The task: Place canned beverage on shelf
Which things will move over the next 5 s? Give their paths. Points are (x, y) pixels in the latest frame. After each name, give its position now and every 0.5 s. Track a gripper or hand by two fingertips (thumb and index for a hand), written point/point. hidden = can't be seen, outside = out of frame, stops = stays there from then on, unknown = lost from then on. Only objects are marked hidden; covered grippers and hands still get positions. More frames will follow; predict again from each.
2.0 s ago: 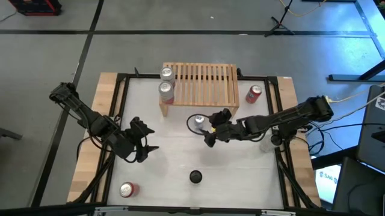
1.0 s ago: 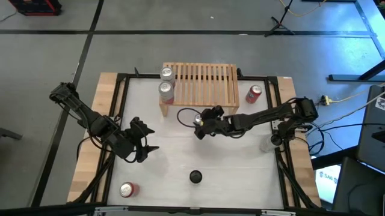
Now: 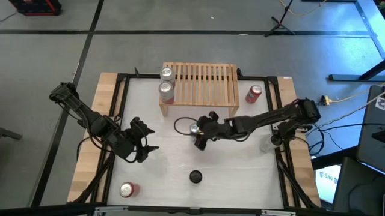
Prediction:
slim blue and silver can: (196, 131) (190, 109) (186, 88) (184, 80) stops
robot's left gripper: (155, 133)/(159, 147) (155, 132)/(159, 146) (158, 127)/(163, 140) (159, 123)/(165, 135) (159, 123)/(165, 135) (159, 123)/(165, 135) (159, 123)/(165, 135) (160, 128)/(165, 141) (158, 134)/(161, 147) (130, 121)/(135, 134) (121, 125)/(127, 137)
robot's right gripper: (191, 131)/(195, 124) (185, 112)/(189, 103) (183, 86)/(188, 78) (181, 82)/(185, 74) (180, 81)/(184, 74) (179, 81)/(183, 73) (178, 79)/(184, 69) (182, 76)/(187, 64) (199, 123)/(199, 107) (206, 142)/(208, 125) (206, 147)/(208, 132)

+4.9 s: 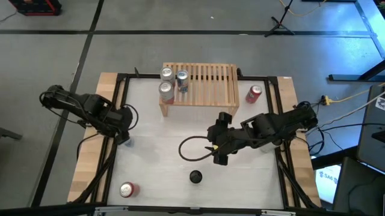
slim blue and silver can: (127, 139) (127, 139) (127, 139) hidden (126, 118) (125, 119) (125, 121) (125, 122) (125, 124) stops
robot's left gripper: (122, 125)/(127, 137) (120, 125)/(124, 138) (120, 125)/(123, 138) (118, 127)/(120, 140) (119, 128)/(124, 139) (120, 111)/(132, 117) (120, 109)/(132, 115) (118, 112)/(129, 118) (118, 116)/(128, 123) (120, 121)/(131, 129) (121, 123)/(131, 131)

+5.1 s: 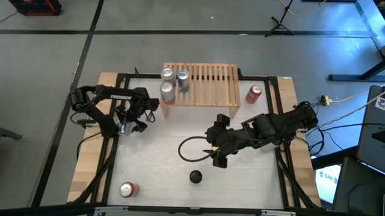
slim blue and silver can: (126, 125) (126, 125) (125, 124) (124, 125) (124, 127) (126, 128) (128, 129) (132, 126) (142, 122) (149, 128) (152, 143)
robot's left gripper: (121, 125)/(131, 133) (122, 125)/(131, 133) (119, 115)/(130, 122) (117, 116)/(128, 123) (117, 120)/(127, 127) (120, 125)/(127, 130) (125, 125)/(132, 129) (127, 123)/(134, 126) (137, 118)/(143, 121) (150, 122)/(151, 125) (149, 139)/(148, 142)
robot's right gripper: (203, 150)/(205, 134) (202, 150)/(205, 134) (202, 150)/(204, 134) (201, 150)/(203, 134) (200, 150)/(203, 134) (200, 150)/(203, 134) (200, 150)/(202, 134) (201, 150)/(203, 134) (200, 151)/(202, 135) (196, 159)/(196, 143) (190, 158)/(190, 142)

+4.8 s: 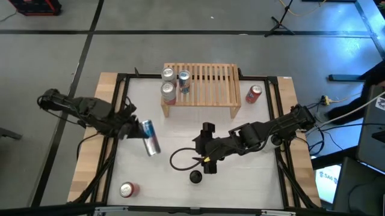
slim blue and silver can: (150, 138) (155, 151) (158, 159) (160, 160) (160, 160) (163, 157) (168, 151) (182, 134) (203, 110) (190, 126) (180, 139)
human hand: outside outside (305, 50)/(307, 54) (276, 41)/(278, 46) (227, 28)/(230, 33) (185, 20)/(190, 24) (157, 24)/(162, 27) (115, 19)/(119, 22) (62, 8)/(66, 12) (51, 14)/(56, 17) outside
robot's left gripper: (150, 132)/(149, 136) (154, 148)/(152, 150) (159, 157)/(158, 156) (160, 156)/(159, 155) (162, 158)/(162, 156) (165, 152)/(165, 151) (164, 132)/(161, 130) (156, 118)/(150, 120) (159, 117)/(154, 121) (161, 117)/(159, 122) (163, 130)/(163, 137)
robot's right gripper: (193, 157)/(193, 142) (184, 153)/(182, 137) (168, 155)/(163, 144) (164, 162)/(158, 154) (160, 168)/(155, 162) (160, 165)/(157, 161) (162, 150)/(160, 144) (174, 135)/(176, 123) (198, 112)/(203, 102) (185, 129)/(189, 120) (174, 143)/(177, 134)

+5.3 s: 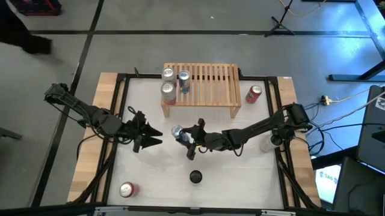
robot's left gripper: (163, 135)/(162, 142) (162, 137)/(162, 143) (162, 136)/(162, 142) (162, 136)/(162, 142) (163, 135)/(164, 142) (165, 131)/(167, 138) (177, 128)/(181, 137) (187, 127)/(191, 135) (179, 127)/(191, 136) (176, 133)/(189, 143) (176, 138)/(185, 148)
robot's right gripper: (177, 139)/(180, 131) (174, 142)/(177, 135) (174, 144)/(177, 136) (174, 146)/(178, 135) (176, 145)/(180, 134) (195, 138)/(198, 125) (220, 141)/(221, 127) (227, 147)/(226, 133) (231, 149)/(229, 135) stops

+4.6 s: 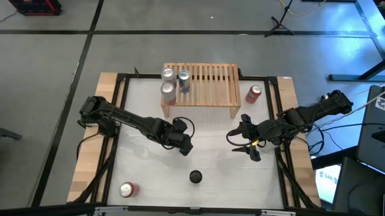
robot's left gripper: (176, 134)/(188, 144) (176, 139)/(184, 148) (182, 137)/(185, 145) (183, 106)/(185, 115) (180, 89)/(180, 97) (179, 87)/(179, 95) (179, 88)/(179, 96) (180, 86)/(181, 95) (180, 84)/(181, 95) (180, 80)/(182, 91) (177, 85)/(179, 97)
robot's right gripper: (231, 150)/(229, 136) (231, 150)/(229, 136) (231, 150)/(229, 136) (228, 141)/(229, 128) (226, 131)/(230, 119) stops

